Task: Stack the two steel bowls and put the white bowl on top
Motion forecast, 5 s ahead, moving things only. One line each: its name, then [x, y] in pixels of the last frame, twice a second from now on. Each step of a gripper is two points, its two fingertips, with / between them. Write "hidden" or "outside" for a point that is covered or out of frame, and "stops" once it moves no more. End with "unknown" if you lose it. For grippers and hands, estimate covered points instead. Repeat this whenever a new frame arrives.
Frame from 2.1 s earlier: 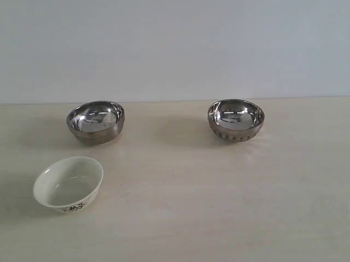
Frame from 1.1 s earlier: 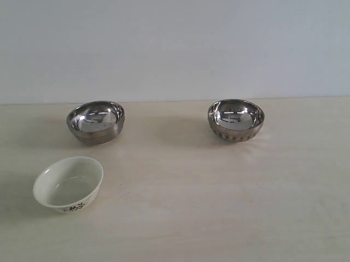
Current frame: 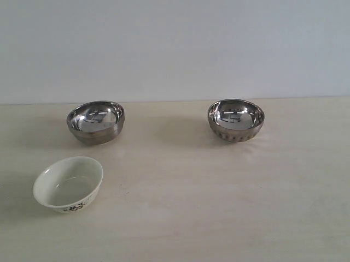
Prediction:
robot's right gripper: outside outside outside outside [186, 30]/[200, 35] [138, 112]/[160, 112] [117, 101]/[140, 106] [108, 122]/[130, 126] [82, 118]/[106, 124] [82, 121]/[104, 128] [102, 121]/[121, 129]

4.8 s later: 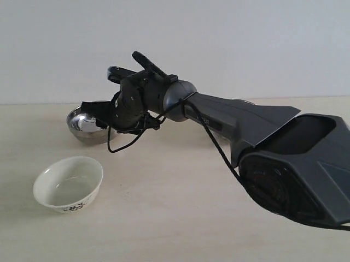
plain steel bowl: [96, 122] [88, 118] [80, 113] [77, 101] [73, 100] [66, 86] [85, 84] [132, 119] [168, 152] [168, 176] [168, 176]
robot's right gripper: [103, 126]/[124, 130] [103, 127]/[121, 136] [114, 130]/[115, 130] [117, 94]/[117, 94] [109, 92]/[110, 92] [113, 69]/[114, 69] [129, 54]/[129, 54] [183, 104]/[184, 104] [205, 139]/[206, 139] [199, 166]/[200, 166] [191, 171]/[192, 171]

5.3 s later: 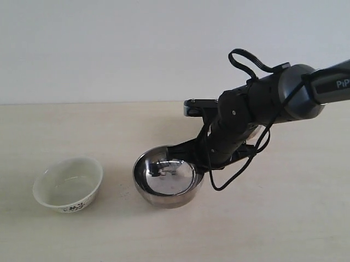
dimpled steel bowl: [236, 121] [236, 121] [236, 121] [236, 121] [236, 121] [236, 121] [235, 119] [234, 113] [241, 97] [224, 102] [193, 129]
robot's right gripper: [199, 169]/[199, 169] [199, 172]/[203, 172] [192, 168]/[212, 167] [217, 119]/[237, 121] [248, 100]/[268, 104] [253, 114]/[271, 119] [248, 129]/[264, 134] [256, 130]/[257, 131] [268, 96]/[269, 96] [266, 108]/[267, 108] [204, 141]/[205, 141]

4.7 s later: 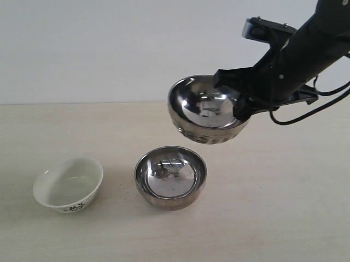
plain steel bowl: [171, 178] [171, 178] [171, 178] [171, 179] [172, 180] [171, 185] [170, 188] stops
dimpled steel bowl: [209, 109] [182, 142] [172, 157] [172, 163] [172, 172] [170, 174] [170, 175] [170, 177] stops
robot's right gripper: [237, 112]/[238, 112] [199, 152]/[200, 152] [199, 156]/[200, 156] [200, 158]/[201, 159] [192, 158]/[208, 159] [193, 161]/[209, 162] [202, 167]/[202, 167] [197, 166]/[206, 167] [194, 165]/[209, 165] [204, 149]/[204, 149] [194, 159]/[194, 159]

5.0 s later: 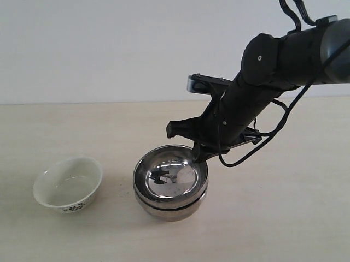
white ceramic bowl: [68, 184] [68, 184] [68, 184] [68, 184] [68, 184] [68, 184] [70, 183] [81, 180] [91, 177] [97, 162] [98, 132]
robot's right gripper: [194, 159]/[194, 159] [197, 172]/[197, 172] [186, 158]/[187, 158] [126, 133]/[141, 129] [98, 149]/[113, 138] [58, 185]/[78, 166] [61, 219]/[77, 196] [68, 227]/[82, 205] [70, 204]/[71, 203] [92, 194]/[92, 193] [85, 159]/[85, 159]

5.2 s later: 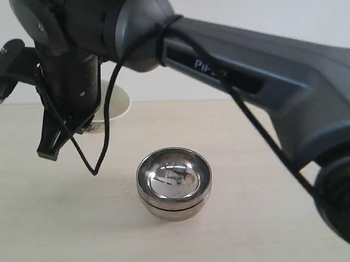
white ceramic bowl: [95, 105] [139, 112] [174, 123] [171, 153] [174, 162] [175, 175] [175, 179] stops
robot's right gripper: [77, 130]/[77, 130] [115, 127]/[115, 127] [163, 152]/[163, 152] [155, 179]/[155, 179] [157, 189]/[157, 188] [160, 187]/[162, 184] [159, 191]/[166, 176] [154, 187]/[167, 160] [151, 174]/[152, 173] [145, 187]/[145, 187] [139, 186]/[139, 186]

